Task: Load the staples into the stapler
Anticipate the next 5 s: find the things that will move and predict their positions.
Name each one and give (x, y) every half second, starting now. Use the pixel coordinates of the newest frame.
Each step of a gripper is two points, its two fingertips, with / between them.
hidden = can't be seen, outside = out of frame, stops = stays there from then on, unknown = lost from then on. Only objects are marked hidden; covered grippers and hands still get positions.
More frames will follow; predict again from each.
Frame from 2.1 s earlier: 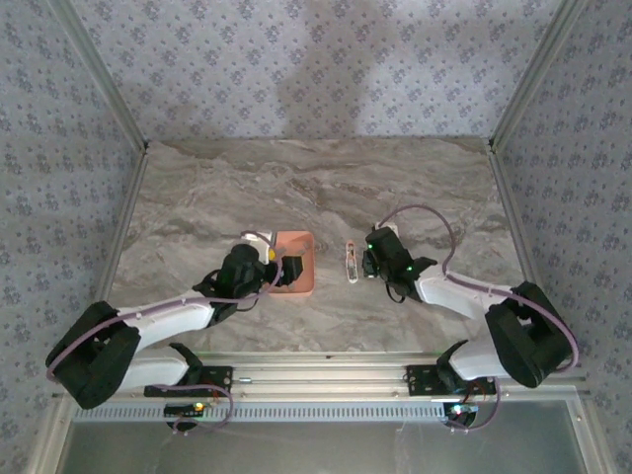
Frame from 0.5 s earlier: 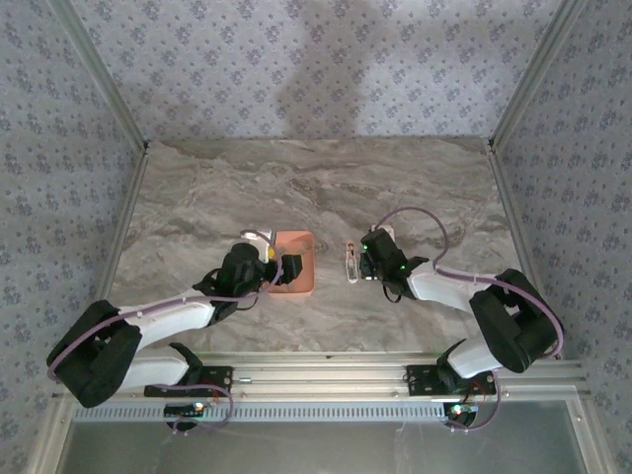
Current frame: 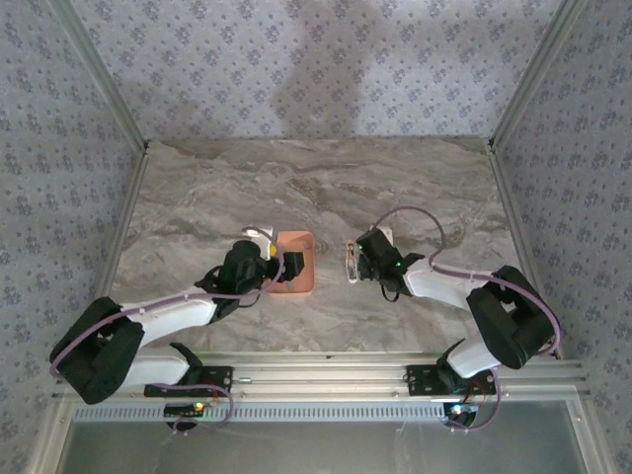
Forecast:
robot's left gripper: (277, 249)/(301, 253) (277, 249)/(301, 253) (277, 249)/(301, 253) (278, 250)/(302, 253) (279, 249)/(303, 252) (280, 248)/(304, 252) (282, 248)/(306, 252) (310, 218)/(331, 228) (342, 220)/(357, 230) (360, 224)/(372, 232) (372, 229)/(384, 237)
robot's right gripper: (370, 262)/(373, 262) (368, 264)/(376, 264) (371, 253)/(382, 254) (370, 264)/(378, 267) (371, 266)/(377, 268) (372, 266)/(376, 267) (373, 266)/(378, 268) (382, 255)/(390, 259) (380, 269)/(389, 274) (376, 271)/(384, 277) (374, 270)/(381, 275)

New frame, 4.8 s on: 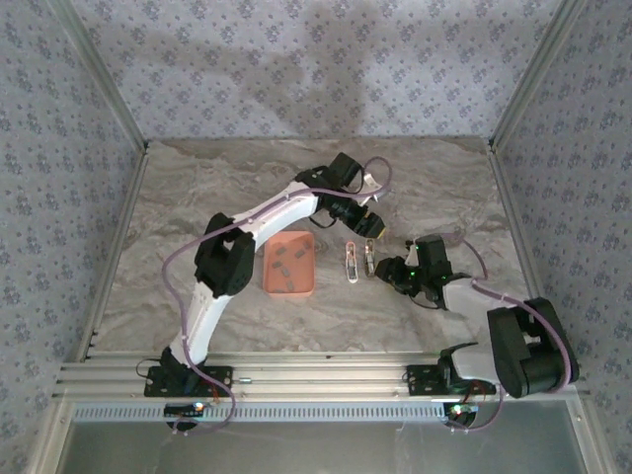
robot's left gripper: (369, 226)/(381, 234) (372, 233)/(384, 241) (370, 239)/(382, 247) (372, 241)/(382, 249) (372, 250)/(381, 257) (375, 249)/(384, 256) (370, 238)/(380, 246) (362, 238)/(373, 245) (363, 237)/(373, 244) (363, 237)/(373, 244) (358, 235)/(369, 242)

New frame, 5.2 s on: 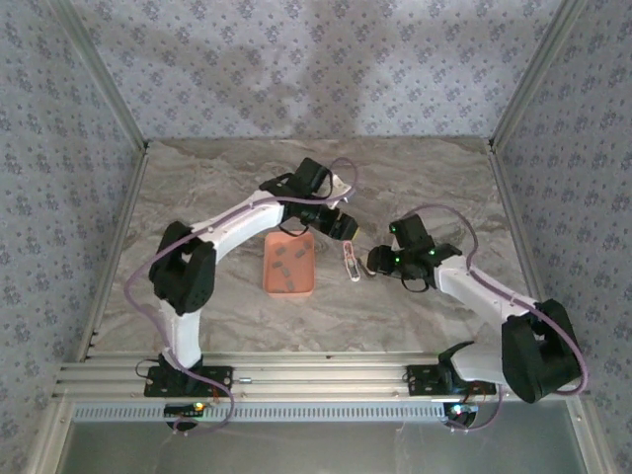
beige stapler: (366, 266) hidden hidden (370, 263) (388, 257) (402, 253) stops
robot's left gripper: (342, 227)/(355, 234) (321, 231)/(336, 236) (318, 232)/(333, 237) (315, 234)/(331, 239) (308, 238)/(324, 242) (304, 239)/(321, 243) (305, 237)/(322, 241) (306, 233)/(324, 237) (316, 235)/(332, 239) (329, 233)/(343, 236) (337, 234)/(350, 236)
robot's right gripper: (372, 263)/(386, 266) (363, 269)/(380, 267) (365, 272)/(376, 270) (369, 266)/(375, 265) (395, 255)/(401, 255) (401, 257)/(408, 258) (398, 251)/(412, 253) (394, 235)/(410, 236) (388, 253)/(403, 256) (375, 270)/(388, 275) (362, 281)/(374, 285)

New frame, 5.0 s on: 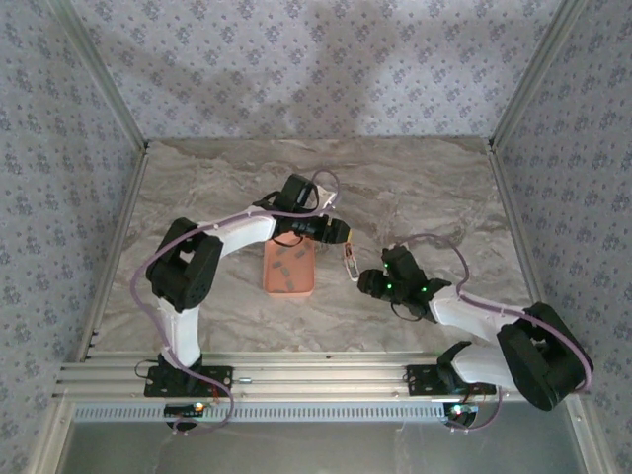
robot's left gripper: (337, 234)/(350, 237) (341, 239)/(353, 241) (350, 240)/(361, 241) (357, 246)/(366, 247) (359, 257)/(368, 259) (349, 244)/(360, 247) (335, 235)/(347, 237) stops
robot's right gripper: (361, 281)/(373, 284) (357, 277)/(367, 280) (358, 280)/(365, 282) (361, 279)/(366, 280) (362, 277)/(367, 279) (364, 270)/(374, 273) (358, 266)/(370, 269) (355, 267)/(367, 270) (356, 267)/(361, 269) stops

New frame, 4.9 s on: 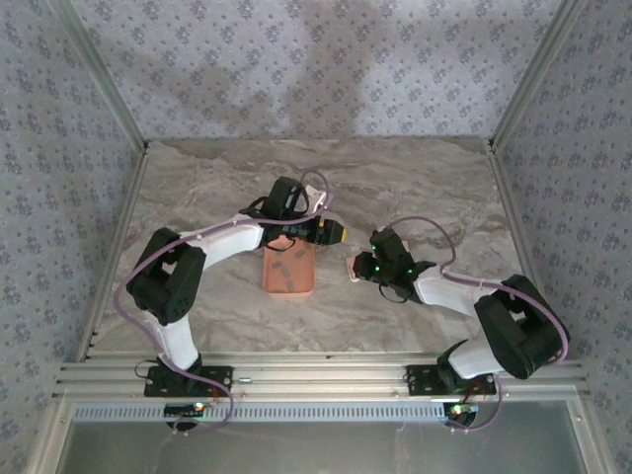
robot's left gripper: (333, 234)/(345, 236) (329, 232)/(341, 234) (322, 231)/(335, 233) (322, 231)/(335, 233) (317, 229)/(331, 231) stops

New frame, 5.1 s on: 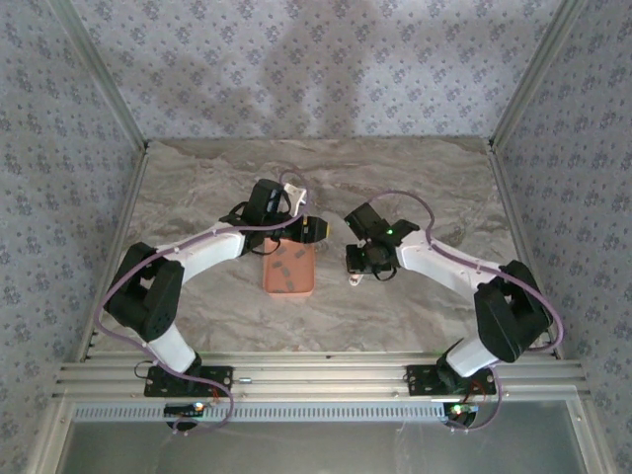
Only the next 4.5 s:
robot's left gripper: (315, 227)/(328, 229) (315, 227)/(328, 229) (315, 227)/(328, 229) (314, 225)/(327, 227) (313, 224)/(327, 226) (313, 225)/(326, 227) (312, 229)/(326, 231) (313, 234)/(327, 235) (318, 240)/(331, 242) (327, 236)/(338, 243)
robot's right gripper: (353, 266)/(360, 266) (356, 278)/(358, 278) (351, 266)/(364, 266) (358, 271)/(369, 271) (354, 275)/(357, 275) (351, 268)/(358, 268) (350, 277)/(366, 278) (348, 277)/(362, 280) (357, 266)/(363, 268) (367, 263)/(370, 264)

